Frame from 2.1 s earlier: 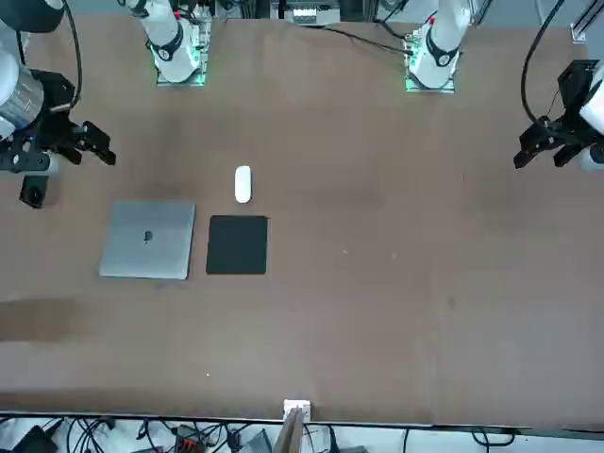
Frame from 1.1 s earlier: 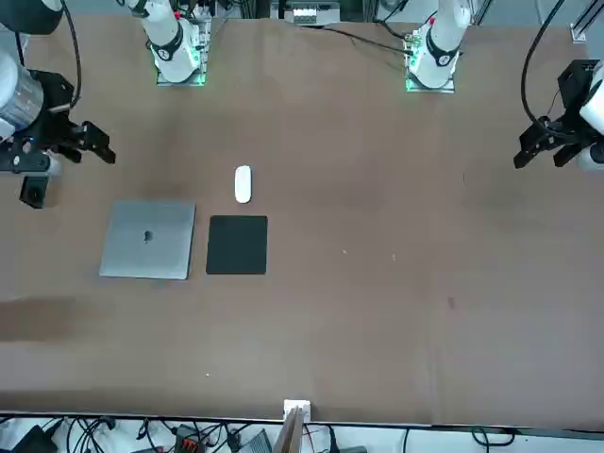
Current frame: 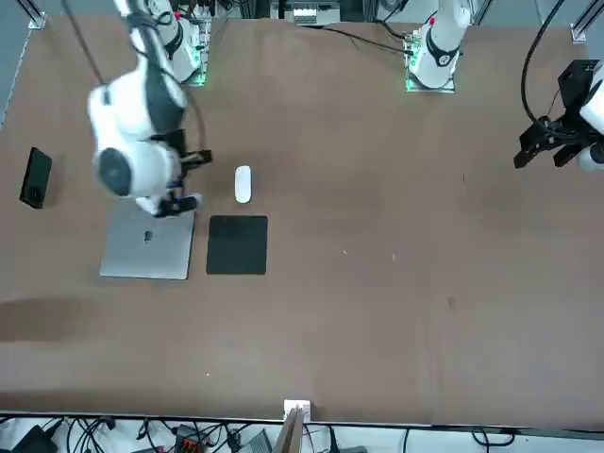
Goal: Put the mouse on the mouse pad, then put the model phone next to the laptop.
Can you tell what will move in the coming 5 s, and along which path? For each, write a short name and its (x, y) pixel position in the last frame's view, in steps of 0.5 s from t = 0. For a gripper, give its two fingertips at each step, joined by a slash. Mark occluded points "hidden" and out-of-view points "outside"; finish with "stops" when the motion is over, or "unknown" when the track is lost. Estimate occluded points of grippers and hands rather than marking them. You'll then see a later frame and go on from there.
white computer mouse: (243, 184) (243, 184) (243, 184) (243, 184) (243, 184) (243, 184) (243, 184) (242, 184) (242, 187) (237, 204) (228, 231)
left gripper: (211, 157)/(191, 162) (235, 172)/(217, 174) (247, 176)/(229, 178) (253, 178)/(233, 179) (256, 180)/(233, 181) (257, 181)/(233, 182) (256, 182)/(233, 183) (254, 184)/(233, 184) (252, 187)/(233, 187) (247, 202)/(228, 202) (238, 226)/(219, 226)

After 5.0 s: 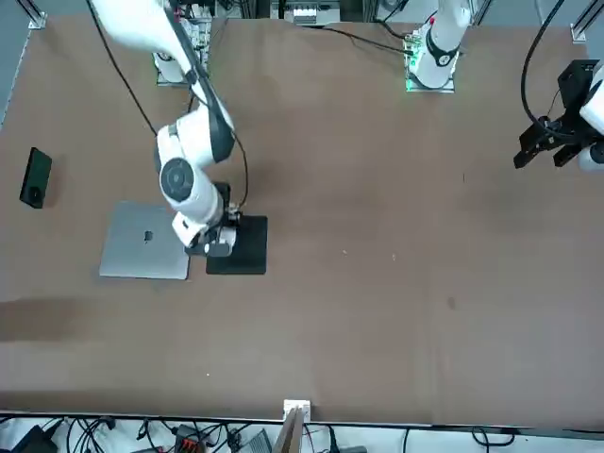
white computer mouse: (228, 231) (230, 240) (231, 248) (234, 254) stops
left gripper: (238, 226)/(219, 226) (240, 235)/(221, 235) (242, 244)/(223, 244) (244, 250)/(226, 250) (245, 249)/(224, 249) (184, 243)/(161, 240) (122, 234)/(103, 229) (65, 224)/(51, 218) (31, 201)/(21, 192) (28, 173)/(18, 161) (44, 176)/(31, 164)

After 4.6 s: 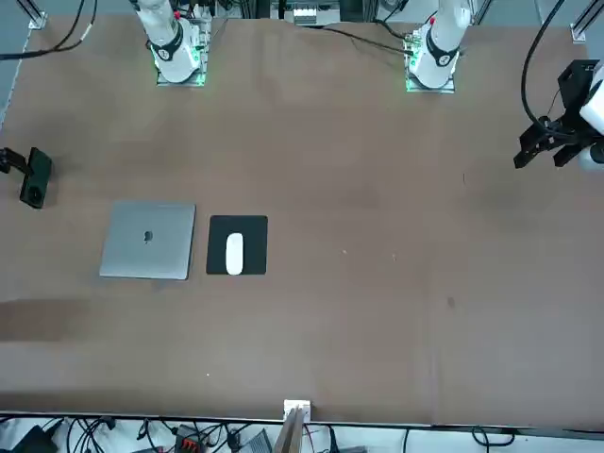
dark green model phone: (36, 177) (36, 177) (35, 179) (40, 192) (65, 222) (75, 230) (80, 235) stops
left gripper: (33, 173)/(23, 161) (47, 177)/(34, 165) (46, 181)/(37, 172) (50, 192)/(42, 183) (75, 223)/(66, 214) (86, 230)/(77, 223) (87, 232)/(75, 228) (76, 227)/(61, 228) (66, 223)/(47, 229) (68, 218)/(48, 224) (80, 213)/(64, 212)

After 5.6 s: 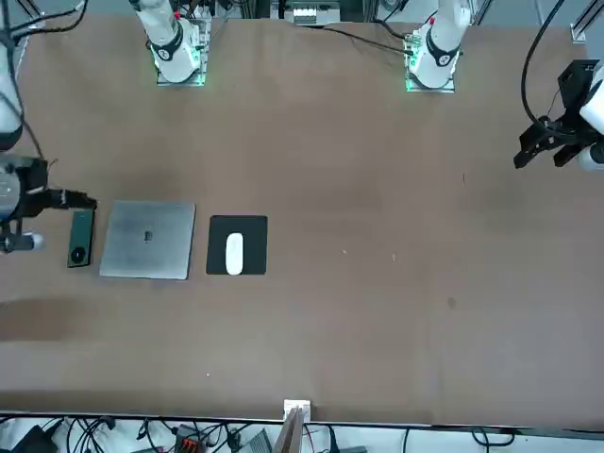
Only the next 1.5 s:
left gripper: (96, 206)/(84, 198) (96, 192)/(71, 188) (99, 182)/(66, 181) (103, 178)/(67, 178)

